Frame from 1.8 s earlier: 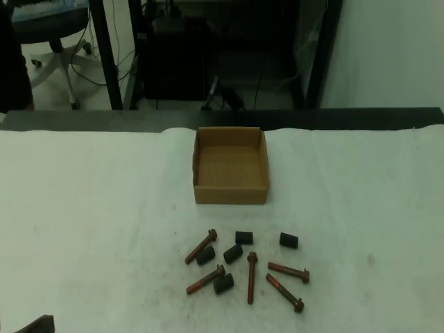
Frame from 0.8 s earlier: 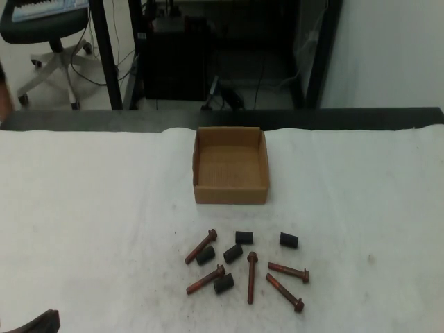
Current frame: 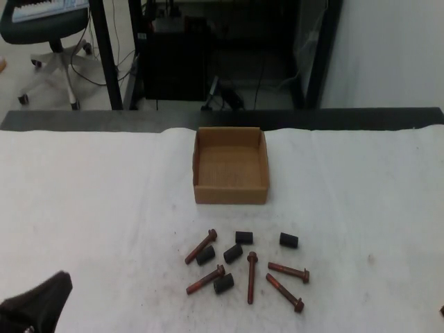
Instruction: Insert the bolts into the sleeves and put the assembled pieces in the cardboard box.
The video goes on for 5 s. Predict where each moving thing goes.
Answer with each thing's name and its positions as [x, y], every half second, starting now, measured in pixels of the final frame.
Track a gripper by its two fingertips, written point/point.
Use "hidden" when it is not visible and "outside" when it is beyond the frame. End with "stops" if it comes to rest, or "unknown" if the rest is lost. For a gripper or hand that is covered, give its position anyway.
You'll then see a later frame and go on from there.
left gripper: [62, 273]/[69, 277] [83, 226]/[89, 231] [105, 180]/[109, 186] [155, 194]/[152, 213] [203, 227]/[201, 245] [199, 231]/[214, 238] [193, 243]/[212, 251] [195, 247]/[212, 256] [197, 245]/[212, 254] [199, 242]/[213, 252] [202, 218]/[219, 228]
right gripper: [441, 309]/[443, 314] [418, 249]/[417, 256] [395, 189]/[392, 197] [359, 178]/[358, 188] [332, 188]/[333, 199] [333, 192]/[334, 203] [334, 201]/[336, 212] [335, 204]/[336, 216] stops

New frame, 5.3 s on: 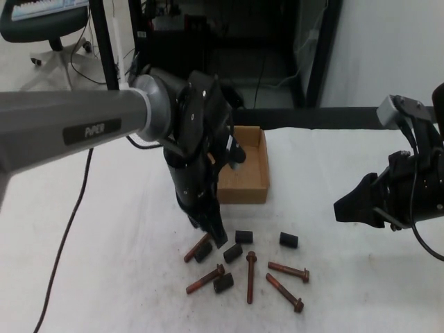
rusty bolt: [200, 244] [200, 244] [200, 245] [198, 243] [170, 210] [143, 176] [119, 155] [113, 175] [112, 180] stops
left gripper: [196, 223]/[214, 234] [196, 238]/[210, 246] [198, 242]/[210, 251] [201, 240]/[207, 246] [175, 204]/[180, 211] [149, 169]/[152, 175] [126, 146]/[129, 153] [119, 166]/[123, 172] [118, 171]/[122, 178] stops
right gripper: [335, 206]/[336, 217] [335, 206]/[336, 217] [335, 207]/[337, 218] [336, 207]/[338, 219] [322, 210]/[330, 224] [307, 213]/[322, 230] [290, 214]/[310, 234] [287, 230]/[304, 250] [291, 245]/[307, 265] [289, 247]/[303, 266] [285, 244]/[297, 263]

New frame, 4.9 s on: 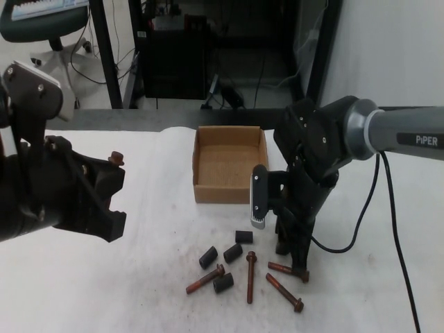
rusty bolt: [112, 182] [112, 184] [112, 184] [113, 165] [134, 69] [171, 100] [180, 117] [184, 127] [189, 145] [195, 149] [195, 150]
black sleeve: [285, 248] [290, 248] [290, 248] [282, 239] [270, 156] [222, 192] [213, 188] [200, 199] [196, 200] [197, 212] [197, 202]
left gripper: [119, 173]/[122, 180] [119, 174]/[122, 181] [119, 174]/[122, 181] [120, 155]/[124, 162] [140, 54]/[145, 62] [173, 84]/[178, 92] [181, 102]/[186, 110] [185, 112]/[189, 121] [191, 129]/[195, 138] [198, 134]/[202, 143] [198, 134]/[202, 143]
right gripper: [284, 245]/[297, 264] [288, 243]/[298, 259] [287, 243]/[294, 255] [280, 236]/[287, 250] [267, 152]/[274, 167] [219, 191]/[219, 203] [210, 189]/[208, 200] [196, 199]/[194, 212] [192, 202]/[190, 216] [193, 213]/[192, 227] [193, 203]/[191, 216]

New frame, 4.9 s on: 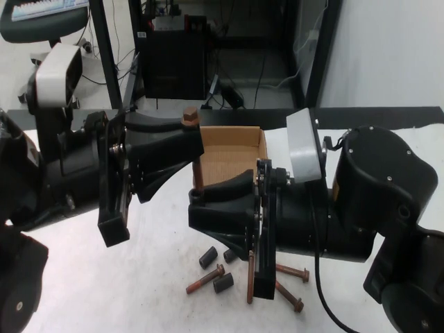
rusty bolt: [195, 150] [195, 150] [197, 155] [198, 161] [207, 181] [228, 177] [242, 155] [239, 152] [234, 159] [229, 166] [228, 168]
black sleeve: [197, 203] [197, 202] [200, 196] [203, 189] [208, 185] [226, 165] [240, 144] [238, 146] [236, 159] [235, 172] [235, 174]
left gripper: [198, 134]/[202, 143] [197, 134]/[201, 143] [198, 139]/[203, 148] [200, 144]/[204, 153] [198, 128]/[203, 148] [169, 96]/[176, 116] [144, 102]/[151, 113] [147, 133]/[152, 142] [148, 140]/[152, 149] [148, 147]/[153, 156] [158, 195]/[169, 205]
right gripper: [193, 203]/[191, 216] [193, 203]/[191, 216] [196, 197]/[194, 210] [198, 191]/[197, 204] [204, 185]/[202, 197] [223, 164]/[220, 175] [236, 143]/[235, 153] [233, 138]/[234, 147] [229, 136]/[230, 145] [226, 134]/[227, 142] [257, 172]/[260, 181]

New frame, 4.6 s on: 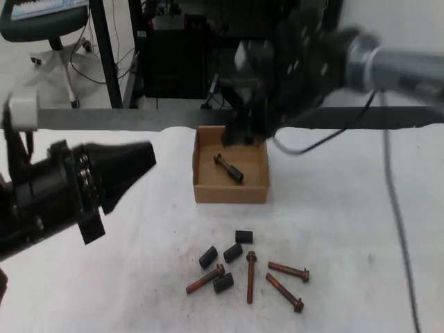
left gripper: [148, 148]/[153, 157] [160, 207]/[173, 216] [172, 266]/[193, 275] [182, 293]/[204, 303] [190, 313]/[213, 322] [195, 305]/[215, 314] [200, 278]/[217, 289] [203, 269]/[219, 280] [202, 273]/[219, 284] [201, 269]/[218, 280] [196, 283]/[213, 294]
right gripper: [225, 133]/[226, 142] [265, 182]/[268, 191] [305, 230]/[310, 241] [318, 239]/[324, 250] [325, 239]/[331, 250] [325, 239]/[331, 250] [325, 239]/[330, 250] [325, 239]/[330, 250] [325, 239]/[330, 250] [325, 239]/[330, 250] [323, 234]/[329, 247]

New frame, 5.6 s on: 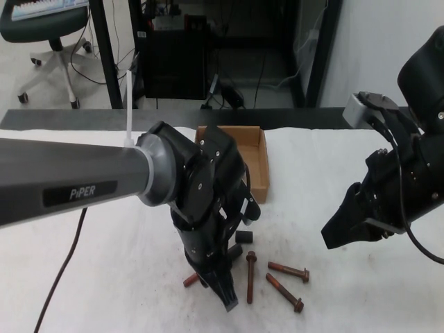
rusty bolt: [203, 273] [203, 273] [203, 273] [204, 274] [204, 268] [188, 242] [153, 205] [135, 220] [131, 223] [126, 220] [123, 232]
left gripper: [205, 283]/[222, 293] [206, 277]/[222, 288] [202, 283]/[217, 292] [202, 280]/[214, 289] [205, 266]/[211, 273] [191, 234]/[197, 243] [159, 185]/[163, 196] [143, 198]/[146, 210] [139, 202]/[143, 214] [134, 199]/[138, 212] [132, 213]/[135, 225]
right gripper: [323, 233]/[328, 246] [323, 233]/[328, 246] [323, 233]/[328, 246] [323, 233]/[328, 246] [323, 233]/[328, 246] [309, 233]/[314, 246] [274, 234]/[279, 246] [243, 282]/[247, 310] [220, 298]/[249, 330] [224, 300]/[246, 328] [231, 288]/[250, 321]

